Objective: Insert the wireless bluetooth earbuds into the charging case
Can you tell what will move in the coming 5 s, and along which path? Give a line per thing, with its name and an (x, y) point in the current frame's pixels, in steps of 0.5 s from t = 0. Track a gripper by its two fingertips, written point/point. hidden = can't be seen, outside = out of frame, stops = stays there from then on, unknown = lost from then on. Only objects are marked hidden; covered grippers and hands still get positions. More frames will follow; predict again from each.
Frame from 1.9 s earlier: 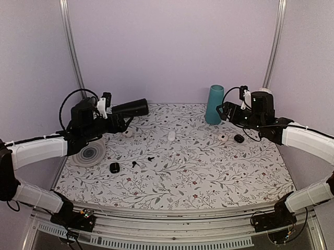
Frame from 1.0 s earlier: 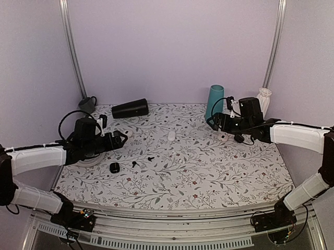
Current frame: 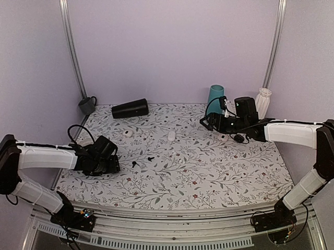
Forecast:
black charging case: (115, 168) hidden hidden hidden (142, 134) (160, 122) (163, 127) (167, 127) (164, 116) (160, 103) (159, 96)
robot's left gripper: (104, 168)/(118, 165) (108, 170)/(120, 167) (111, 169)/(120, 167) (116, 159)/(125, 158) (139, 134)/(146, 135) (161, 121)/(160, 123) (166, 129)/(161, 128) (167, 132)/(162, 130) (164, 108)/(165, 104) (159, 102)/(162, 96) (158, 99)/(160, 92)
robot's right gripper: (200, 121)/(214, 125) (200, 120)/(213, 124) (200, 119)/(213, 123) (197, 122)/(210, 125) (190, 120)/(202, 119) (183, 126)/(188, 115) (181, 136)/(180, 115) (172, 137)/(170, 116) (163, 125)/(177, 109) (161, 103)/(181, 95) (158, 107)/(177, 98)

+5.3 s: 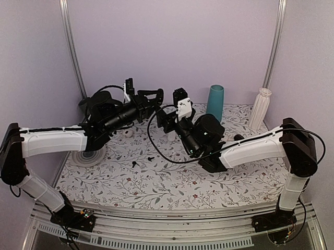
black charging case: (160, 96) (160, 96) (160, 97) (161, 95) (170, 89) (189, 84) (189, 87) (179, 91) (171, 95) (171, 94) (172, 93)
robot's left gripper: (160, 99)/(162, 93) (161, 100)/(163, 93) (161, 100)/(162, 94) (161, 103)/(164, 93) (148, 102)/(153, 91) (136, 109)/(148, 104) (142, 110)/(152, 112) (154, 106)/(157, 111) (164, 102)/(164, 107) (166, 98)/(166, 103) (168, 94)/(167, 98)
robot's right gripper: (154, 104)/(173, 97) (156, 101)/(166, 98) (157, 102)/(163, 100) (157, 104)/(163, 101) (168, 93)/(173, 92) (188, 88)/(192, 89) (192, 88)/(195, 89) (180, 97)/(181, 97) (174, 100)/(174, 99) stops

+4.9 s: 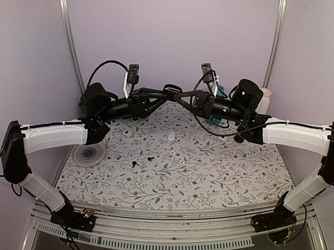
black charging case: (172, 93) (172, 93) (173, 95) (171, 102) (170, 106) (170, 108) stops
robot's left gripper: (167, 94)/(166, 98) (169, 94)/(169, 97) (169, 95)/(169, 97) (168, 103)/(168, 105) (167, 107)/(167, 109) (166, 110)/(166, 113) (165, 109)/(165, 112) (165, 110)/(165, 113) (165, 110)/(164, 113) (165, 110)/(164, 113) (165, 110)/(164, 115)
robot's right gripper: (175, 97)/(175, 97) (174, 97)/(174, 97) (173, 98)/(174, 97) (175, 102)/(178, 98) (175, 103)/(179, 100) (178, 100)/(183, 98) (178, 105)/(181, 102) (176, 105)/(177, 103) (174, 106)/(175, 105) stops

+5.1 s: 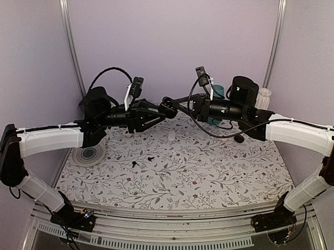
black charging case: (168, 108) (166, 106) (163, 106) (163, 107) (163, 107) (163, 107) (162, 109) (156, 113) (139, 112) (118, 108) (109, 107)
robot's left gripper: (165, 111)/(164, 116) (164, 112)/(163, 118) (163, 112)/(163, 117) (162, 111)/(161, 116) (161, 109)/(160, 114) (160, 110)/(160, 113) (159, 112)/(159, 115) (154, 115)/(154, 118) (138, 118)/(139, 119) (116, 112)/(119, 112) (109, 110)/(112, 110)
robot's right gripper: (173, 104)/(174, 103) (173, 97)/(174, 96) (168, 100)/(169, 99) (168, 102)/(169, 101) (168, 102)/(169, 101) (168, 102)/(169, 101) (166, 104)/(170, 99) (163, 106)/(170, 100) (160, 108)/(170, 101) (148, 138)/(158, 135) (135, 150)/(144, 148)

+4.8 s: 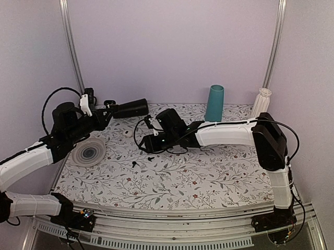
black charging case: (111, 107) (108, 106) (108, 106) (108, 106) (110, 108) (119, 111) (124, 113) (127, 114) (128, 115) stops
black earbud: (135, 164) (135, 164) hidden hidden hidden hidden hidden hidden hidden (177, 176) (177, 176)
robot's left gripper: (111, 110)/(113, 110) (108, 110)/(110, 110) (108, 111)/(110, 110) (108, 111)/(110, 110) (110, 112)/(112, 112) (119, 115)/(122, 114) (124, 116)/(126, 116) (127, 118)/(129, 118) stops
robot's right gripper: (140, 147)/(149, 145) (132, 157)/(140, 154) (129, 160)/(136, 157) (132, 162)/(135, 161) (149, 170)/(151, 168) (163, 174)/(166, 172) (169, 166)/(172, 165) (172, 168)/(175, 167) (174, 171)/(180, 170) (172, 172)/(182, 170) (170, 174)/(179, 172)

